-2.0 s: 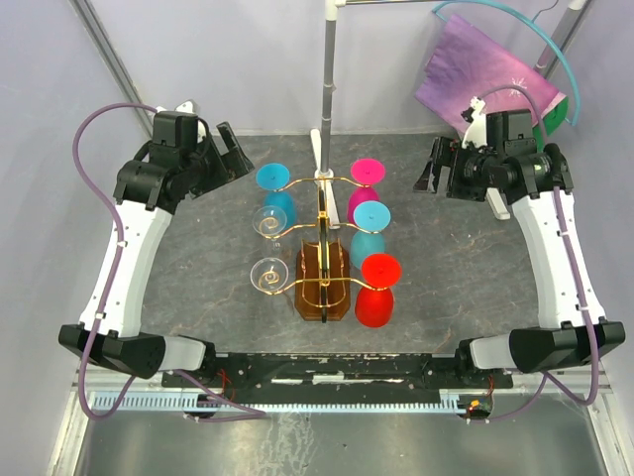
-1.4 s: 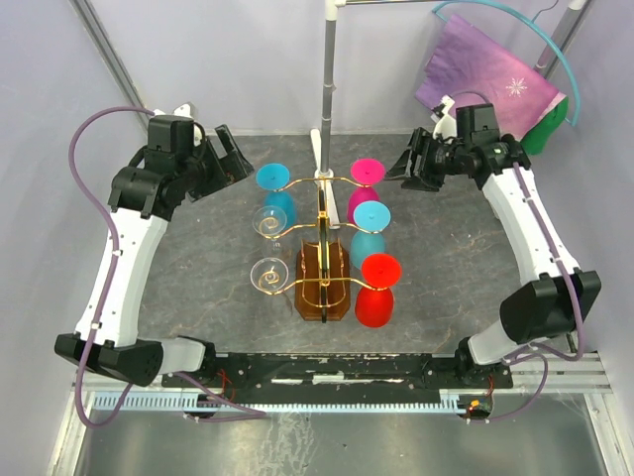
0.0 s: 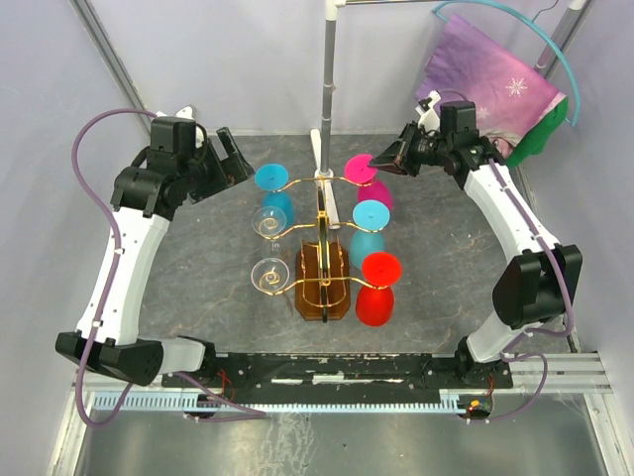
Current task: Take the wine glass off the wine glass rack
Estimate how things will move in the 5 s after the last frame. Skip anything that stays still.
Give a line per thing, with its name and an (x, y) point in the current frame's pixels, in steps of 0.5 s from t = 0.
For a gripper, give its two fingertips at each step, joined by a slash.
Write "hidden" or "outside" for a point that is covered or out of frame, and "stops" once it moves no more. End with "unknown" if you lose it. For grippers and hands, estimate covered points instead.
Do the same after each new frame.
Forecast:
pink wine glass: (369, 186) (374, 188) (364, 192) (364, 175) (419, 174) (505, 211) (543, 236) (533, 243) (525, 251) (519, 250) (513, 246)
robot's left gripper: (220, 187)/(252, 171) (220, 189)/(253, 173) (223, 196)/(255, 181) (221, 200)/(253, 184) stops
robot's right gripper: (370, 164)/(370, 164) (377, 166)/(377, 166) (366, 173)/(366, 173) (359, 148)/(359, 148) (405, 142)/(405, 142) (475, 208)/(475, 208) (503, 226)/(503, 226) (497, 236)/(497, 236) (493, 252)/(493, 252) (490, 255)/(490, 255) (485, 257)/(486, 256)

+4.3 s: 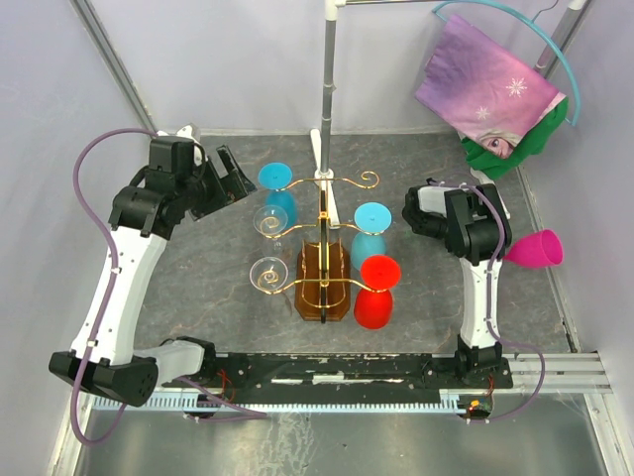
pink wine glass: (521, 251) (515, 247) (508, 243) (505, 246) (499, 249) stops
robot's right gripper: (490, 254)/(490, 254) (487, 256)/(488, 255) (482, 258)/(484, 257) (479, 260)/(485, 256) (468, 262)/(482, 255) (447, 261)/(472, 253) (414, 212)/(430, 212) (400, 180)/(404, 181) (394, 179)/(398, 182) (392, 200)/(396, 202) (386, 214)/(390, 216)

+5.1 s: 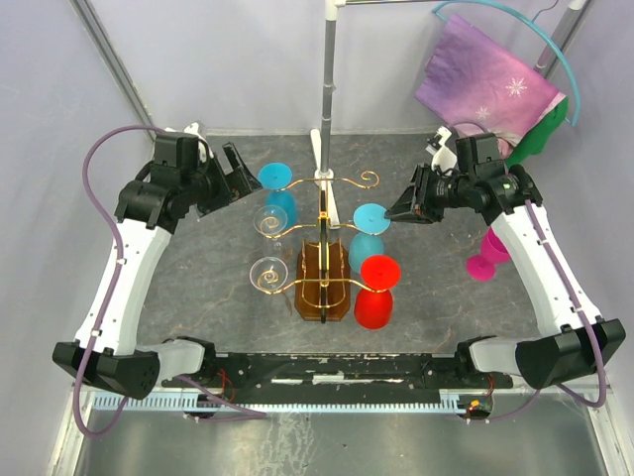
light blue wine glass: (369, 240) (373, 237) (375, 234) (373, 224) (372, 220) (380, 224) (379, 231) (371, 219) (375, 203) (383, 198) (385, 198)
robot's left gripper: (230, 201)/(260, 186) (230, 201)/(260, 186) (231, 203)/(261, 187) (238, 192)/(262, 180) (246, 177)/(262, 169) (243, 182)/(263, 171) (242, 183)/(263, 172) (250, 184)/(268, 175) (266, 175)/(269, 173) (271, 173)/(277, 170) (281, 168)/(281, 168)
robot's right gripper: (386, 215)/(390, 217) (384, 216)/(387, 217) (376, 222)/(378, 223) (372, 216)/(372, 216) (371, 209)/(371, 209) (378, 213)/(378, 213) (382, 226)/(382, 226) (370, 212)/(370, 212) (381, 188)/(381, 188) (388, 186)/(388, 186) (391, 186)/(391, 186)

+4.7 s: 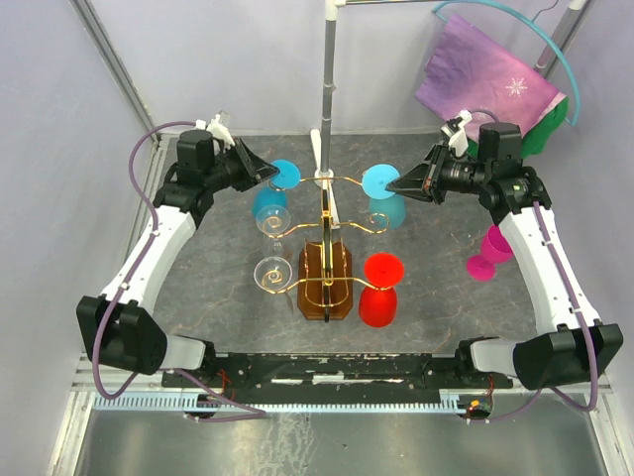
light blue wine glass: (384, 198) (386, 198) (387, 201) (388, 205) (399, 202) (436, 205) (470, 203) (493, 191) (495, 193) (493, 201) (492, 205)
blue wine glass: (275, 192) (273, 186) (271, 192) (275, 194) (283, 173) (249, 145) (216, 147) (212, 159) (209, 164) (209, 165) (196, 178)
robot's left gripper: (276, 171)/(278, 170) (280, 168)/(280, 168) (266, 174)/(266, 174) (274, 180)/(274, 180) (281, 160)/(281, 160) (246, 116)/(246, 116) (221, 128)/(221, 128) (219, 136)/(219, 136) (218, 143)/(218, 143) (216, 143)/(216, 143) (210, 154)/(210, 154)
robot's right gripper: (389, 187)/(389, 187) (391, 186)/(391, 186) (391, 189)/(391, 189) (391, 193)/(391, 193) (395, 196)/(395, 196) (419, 194)/(419, 194) (441, 197)/(441, 197) (457, 197)/(457, 197) (459, 206)/(459, 206) (457, 219)/(457, 219) (458, 223)/(458, 223)

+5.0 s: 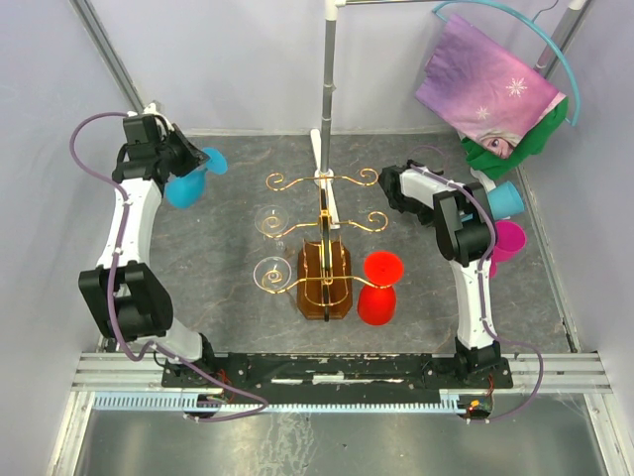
light blue wine glass: (492, 205) (491, 205) (490, 205) (490, 205) (488, 205) (484, 208) (478, 210) (473, 210) (470, 211) (467, 214) (465, 217)
blue wine glass: (193, 180) (173, 189) (161, 201) (157, 216) (154, 221) (159, 221) (165, 221) (169, 221) (174, 224) (179, 228) (183, 233)
robot's left gripper: (207, 157)/(207, 157) (181, 174)/(181, 174) (188, 195)/(188, 195) (189, 215)/(189, 215) (188, 229)/(188, 229) (191, 236)/(191, 236) (195, 239)/(195, 239) (197, 241)/(197, 241) (202, 243)/(202, 243) (204, 243)/(211, 246) (198, 238)/(213, 246)
robot's right gripper: (458, 223)/(458, 223) (458, 225)/(458, 225) (458, 225)/(458, 225) (458, 226)/(458, 226) (457, 228)/(457, 228) (455, 232)/(456, 231) (451, 237)/(454, 235) (449, 240)/(454, 236) (445, 243)/(453, 238) (439, 246)/(448, 240) (437, 247)/(448, 241)

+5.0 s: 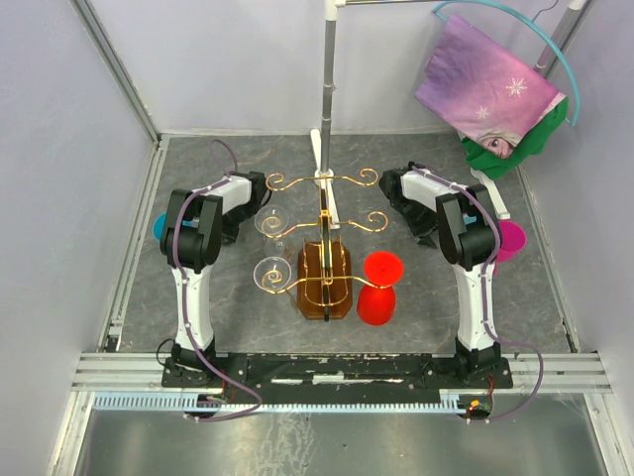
robot's left gripper: (197, 238)/(214, 246) (199, 237)/(216, 246) (206, 234)/(225, 242) (218, 230)/(240, 236) (234, 217)/(258, 217) (227, 160)/(254, 158) (211, 151)/(235, 145) (236, 185)/(242, 182) (258, 201)/(267, 196) (267, 206)/(271, 203) (266, 213)/(275, 206)
robot's right gripper: (437, 248)/(448, 241) (436, 248)/(448, 241) (433, 250)/(444, 244) (410, 250)/(422, 246) (394, 220)/(405, 218) (402, 179)/(412, 178) (414, 160)/(425, 160) (418, 186)/(430, 187) (422, 195)/(433, 196) stops

